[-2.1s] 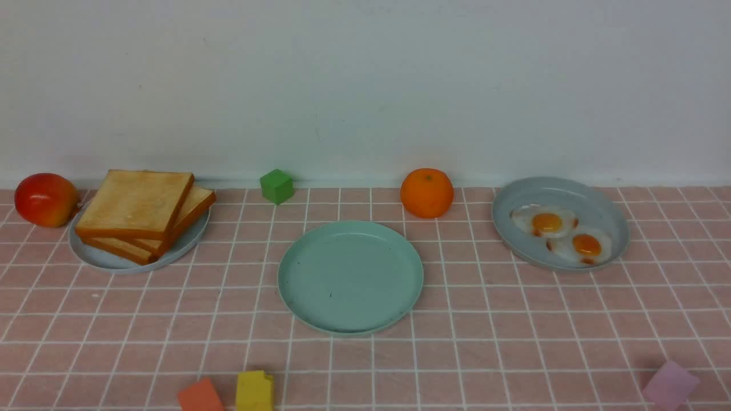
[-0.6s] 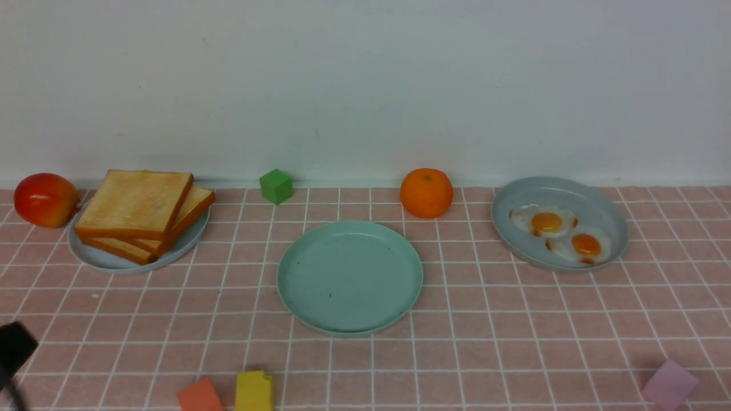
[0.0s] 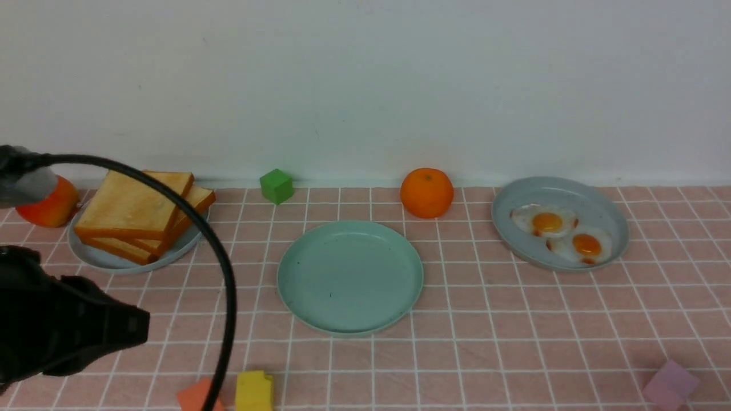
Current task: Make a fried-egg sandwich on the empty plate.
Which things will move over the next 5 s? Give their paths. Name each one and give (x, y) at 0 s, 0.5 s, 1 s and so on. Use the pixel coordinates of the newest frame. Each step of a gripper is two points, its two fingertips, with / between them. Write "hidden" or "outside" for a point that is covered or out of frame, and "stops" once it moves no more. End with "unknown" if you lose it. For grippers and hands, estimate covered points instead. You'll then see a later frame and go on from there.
toast slice: (136, 204) (136, 204) (135, 204) (133, 204) (132, 204) (132, 204) (127, 202) (137, 202) (197, 210) (306, 269) (331, 274)
robot's left gripper: (136, 326)/(141, 326) (177, 309)/(177, 309) (177, 234)/(177, 234) (158, 192)/(178, 193) (191, 192)/(192, 192) (168, 159)/(194, 164) (159, 176)/(190, 183) (169, 180)/(174, 181) (200, 146)/(202, 146) (385, 241)/(386, 242) (387, 248)/(393, 252)

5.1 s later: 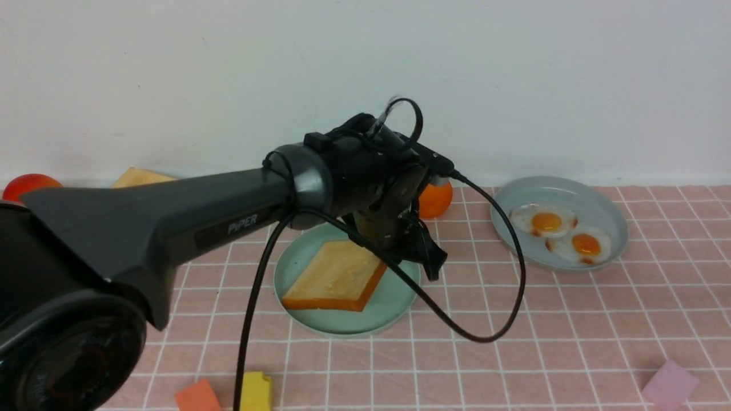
fried egg: (544, 221) (544, 221) (544, 221) (544, 221) (542, 221) (541, 221) (539, 221) (543, 216) (531, 192) (423, 210) (341, 259)
robot's left gripper: (384, 246)/(396, 254) (397, 213)/(419, 224) (317, 244)/(317, 244) (103, 268)/(103, 268) (131, 271)/(131, 271) (148, 275)/(148, 275) (148, 274)/(148, 274) (147, 273)/(148, 273) (126, 279)/(126, 279) (84, 296)/(84, 296) (84, 296)/(84, 296)
robot's right gripper: outside outside (596, 236)/(608, 236) (557, 209)/(578, 216) (566, 199)/(589, 208) (554, 212)/(577, 223) (556, 211)/(574, 219) (560, 211)/(568, 214) (581, 158)/(587, 160) (427, 193)/(432, 195) (355, 236)/(360, 239)

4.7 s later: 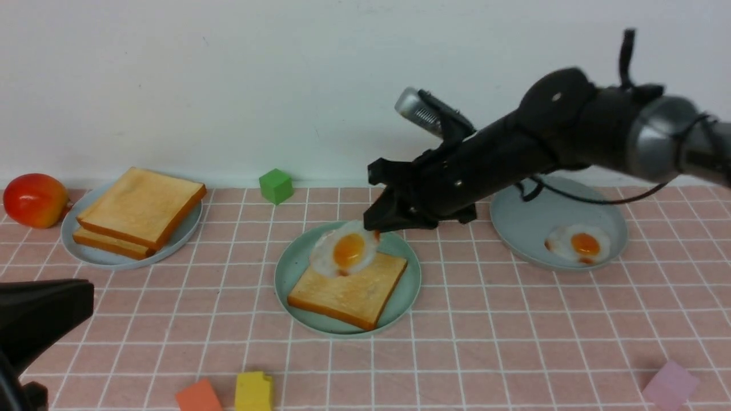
toast slice: (140, 208) (140, 208) (140, 208) (140, 208) (140, 208) (140, 208) (141, 206) (142, 203) (138, 186) (214, 174) (344, 237)
fried egg: (345, 249) (338, 266) (348, 281) stops
robot's left gripper: (84, 296)/(84, 296) (83, 296)/(84, 296) (81, 299)/(81, 299) (222, 306)/(222, 306) (169, 202)/(169, 202) (148, 193)/(185, 203) (153, 204)/(189, 220) (160, 207)/(179, 217) (160, 174)/(167, 178) (231, 157)/(236, 160) (365, 244)/(369, 249)
robot's right gripper: (369, 220)/(375, 222) (356, 241)/(361, 244) (382, 242)/(408, 248) (646, 210)/(647, 210) outside outside outside outside outside outside outside

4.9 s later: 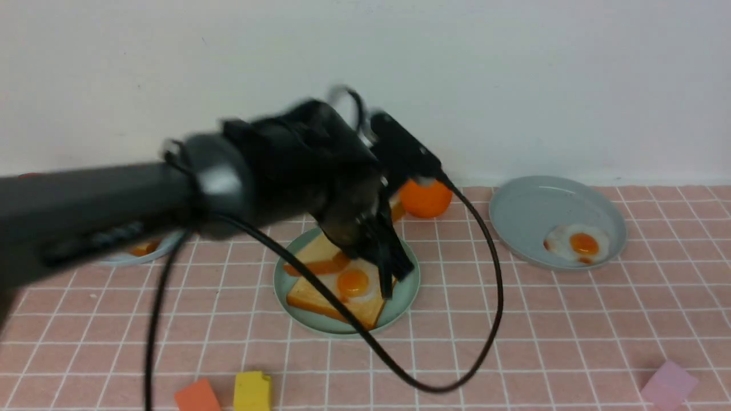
toast slice: (344, 234) (344, 250) (344, 255) (345, 261) (345, 266) stops
robot's left gripper: (361, 234)/(365, 238) (366, 252)/(370, 257) (362, 268)/(370, 279) (357, 262)/(385, 290) (324, 289)/(324, 290) (325, 353)/(325, 353) (338, 324)/(338, 324) (384, 243)/(384, 243) (224, 319)/(224, 319) (151, 399)/(151, 399) (152, 404)/(153, 405)

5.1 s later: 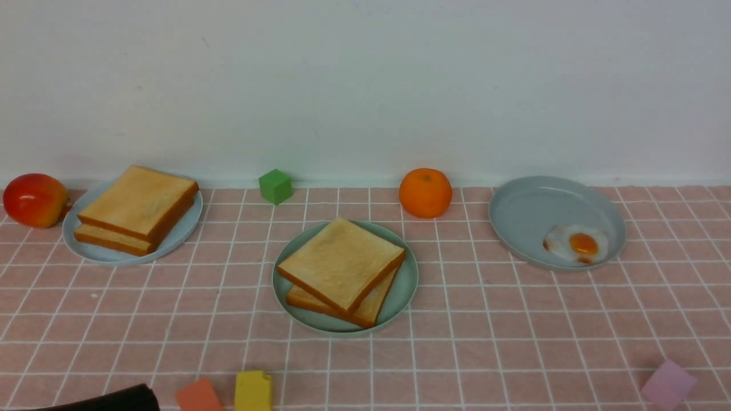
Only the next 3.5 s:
robot's left gripper: (152, 405)/(153, 405) (152, 405)/(153, 406) (152, 404)/(154, 406) (155, 410)/outside (15, 402)/(15, 402) outside stops

